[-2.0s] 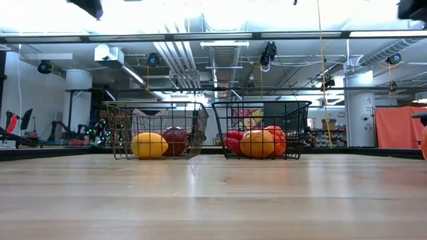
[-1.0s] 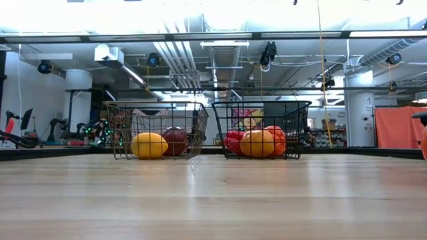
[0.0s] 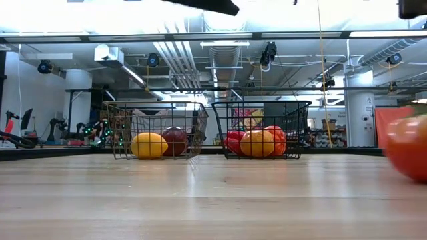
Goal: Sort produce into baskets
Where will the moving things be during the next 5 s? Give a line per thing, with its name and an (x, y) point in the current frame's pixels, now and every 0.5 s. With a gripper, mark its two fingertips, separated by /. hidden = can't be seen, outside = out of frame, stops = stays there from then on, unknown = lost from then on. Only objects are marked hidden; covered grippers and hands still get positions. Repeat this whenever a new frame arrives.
red tomato with green leaves: (426, 147) (416, 146) (412, 146) (412, 146) (412, 146) (409, 146) (396, 137) (374, 115) (293, 87) (219, 55) (181, 45)
robot's left gripper: (236, 12)/(236, 12) (246, 4)/(246, 4) (325, 53)/(325, 53) (335, 69)/(335, 69) (334, 72)/(334, 72) (337, 67)/(337, 67) (329, 44)/(329, 44) (261, 12)/(261, 12) outside outside outside
robot's right gripper: outside (371, 75)/(371, 75) (424, 59)/(419, 62) outside/(410, 86) outside outside/(412, 135) outside/(411, 138) (421, 126)/(393, 122) (304, 82)/(296, 82) (203, 36)/(209, 40) (181, 38)/(191, 45)

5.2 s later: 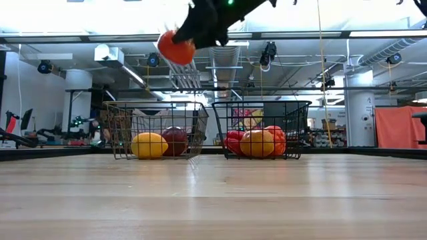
red tomato with green leaves: (176, 47) (175, 70) (174, 92) (174, 108) (177, 115) stops
robot's right gripper: (174, 41)/(185, 49) (168, 71)/(179, 73) (170, 96)/(178, 94) (173, 103)/(180, 102) (178, 109)/(183, 110) (178, 113)/(182, 113) (178, 113)/(184, 113) (177, 112)/(183, 113) (176, 111)/(182, 112) stops

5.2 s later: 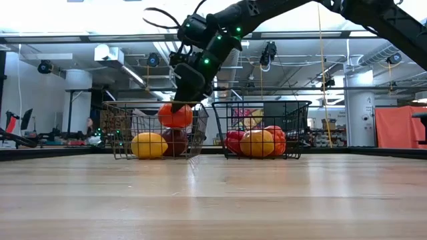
red tomato with green leaves: (175, 115) (175, 113) (174, 113) (176, 128) (178, 141) stops
robot's right gripper: (173, 110)/(182, 111) (170, 107)/(183, 109) (170, 107)/(182, 109) (167, 105)/(180, 110) (166, 105)/(180, 109) (180, 46)/(191, 59) (231, 16)/(232, 43) outside/(297, 48) (373, 19)/(359, 61) outside/(419, 101) outside

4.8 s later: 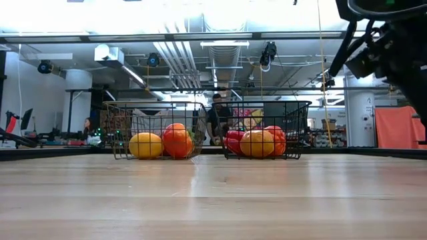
robot's right gripper: outside outside/(406, 120) outside/(402, 120) outside/(405, 139) outside/(399, 143) (416, 143)/(403, 141) (417, 110)/(410, 110) outside/(425, 134) outside outside/(426, 153) outside/(423, 160)

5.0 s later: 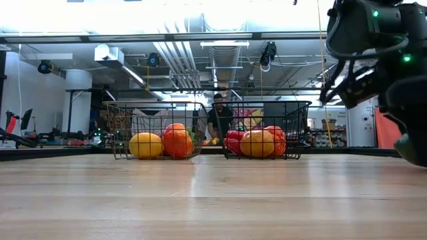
dark green avocado: (420, 148) (285, 79) (210, 0) hidden hidden (198, 0) (195, 0) (193, 0) (179, 18) (170, 54) (162, 83)
robot's left gripper: outside outside outside outside (187, 8)/outside outside outside outside (176, 24)/(181, 17) (162, 72)/(167, 72) (153, 92)/(159, 91)
robot's right gripper: outside/(423, 160) (248, 59)/(250, 78) outside outside outside outside outside outside outside/(241, 6) (232, 1)/(244, 25) (231, 9)/(244, 31)

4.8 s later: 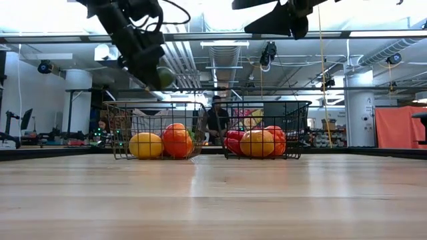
dark green avocado: (162, 77) (163, 91) (163, 104) (163, 118) (164, 121) (163, 123) hidden hidden hidden hidden hidden
robot's left gripper: (154, 88)/(159, 89) (155, 107)/(159, 107) (155, 114)/(157, 117) (154, 122)/(156, 125) (153, 125)/(156, 128) (152, 124)/(156, 128) (153, 122)/(157, 127) (153, 96)/(157, 98) (111, 49)/(104, 37) outside outside
robot's right gripper: (231, 8)/(244, 30) (231, 10)/(244, 32) (236, 24)/(249, 44) (237, 26)/(250, 45) (237, 27)/(250, 46) (237, 27)/(250, 46) (237, 28)/(250, 47) (237, 27)/(250, 47) (239, 21)/(250, 45) stops

